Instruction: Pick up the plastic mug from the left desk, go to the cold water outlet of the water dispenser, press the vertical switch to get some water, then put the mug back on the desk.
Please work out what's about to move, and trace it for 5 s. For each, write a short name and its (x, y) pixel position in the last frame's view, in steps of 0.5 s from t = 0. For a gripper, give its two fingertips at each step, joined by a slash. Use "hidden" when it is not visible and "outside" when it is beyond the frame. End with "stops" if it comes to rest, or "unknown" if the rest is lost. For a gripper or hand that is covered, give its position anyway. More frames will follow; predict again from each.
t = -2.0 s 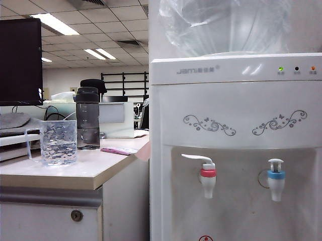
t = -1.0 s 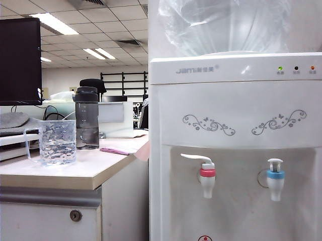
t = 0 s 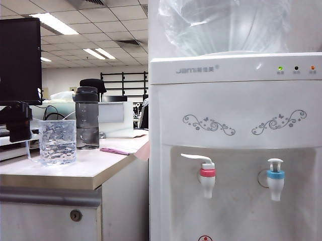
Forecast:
clear plastic mug: (57, 143) (59, 142) (63, 142) (64, 142) (62, 142) (58, 141) (78, 78) (168, 30) (257, 118) (267, 153) (268, 186)
robot's left gripper: outside/(31, 134) outside/(38, 143) (7, 144)/(43, 141) (15, 152)/(48, 150) (37, 145)/(39, 145) (39, 145)/(40, 145) (62, 100)/(63, 100) (160, 48)/(160, 48) (229, 130)/(230, 129) (238, 147)/(239, 147) (234, 172)/(235, 172)

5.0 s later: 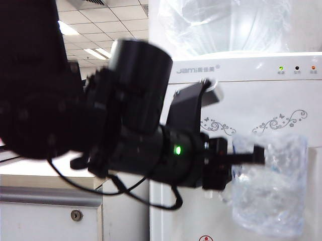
clear plastic mug: (268, 185) (259, 200) (263, 201) (265, 208) (265, 215) (267, 220) (268, 222) (268, 217) (267, 212) (267, 213) (268, 217)
robot's left gripper: (235, 171)/(236, 171) (223, 187)/(224, 187) (229, 187)/(230, 187) (229, 194)/(229, 194) (230, 202)/(231, 202) (232, 205)/(235, 206) (232, 205)/(235, 205) (232, 202)/(236, 202) stops

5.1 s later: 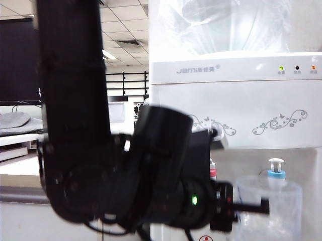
clear plastic mug: (268, 217) (272, 220) (272, 221) (274, 221) (277, 221) (277, 221) (277, 221) (277, 221) (277, 221) (277, 221) (278, 224)
robot's left gripper: (234, 208)/(234, 208) (238, 212)/(239, 212) (239, 211)/(240, 211) (241, 212)/(242, 212) (243, 214)/(244, 214) stops

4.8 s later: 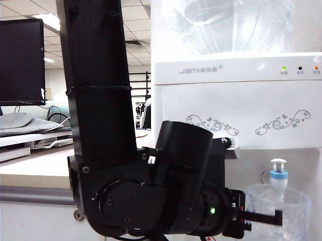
clear plastic mug: (277, 223) (280, 227) (287, 232) (284, 237) (278, 240) (278, 238) (281, 239) (280, 240) (279, 240) (285, 240) (286, 239)
robot's left gripper: (244, 215)/(244, 215) (242, 212)/(242, 212) (249, 221)/(249, 221) (240, 228)/(241, 228) (235, 236)/(236, 236) (234, 234)/(235, 235) (239, 235)/(239, 235) (238, 239)/(238, 239) outside (240, 239)/(241, 240) (245, 236)/(246, 236)

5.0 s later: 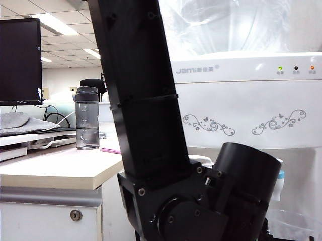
clear plastic mug: (286, 240) (284, 237) (277, 230) (279, 227) (282, 224) stops
robot's left gripper: (245, 236)/(246, 236) (239, 232)/(239, 232) (232, 221)/(232, 221) (234, 218)/(235, 218) (238, 213)/(239, 213) stops
robot's right gripper: outside outside outside outside outside outside outside (317, 77)/(317, 77) (303, 104)/(303, 104) (275, 124)/(275, 124) (268, 139)/(268, 139)

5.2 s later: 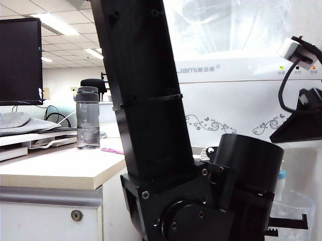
robot's right gripper: (267, 140)/(267, 140) (268, 150)/(268, 150) (270, 159)/(270, 159) (271, 159)/(271, 159) (271, 159)/(271, 159) (271, 160)/(271, 160) (268, 163)/(268, 163) (268, 164)/(268, 164) (269, 166)/(269, 166) stops

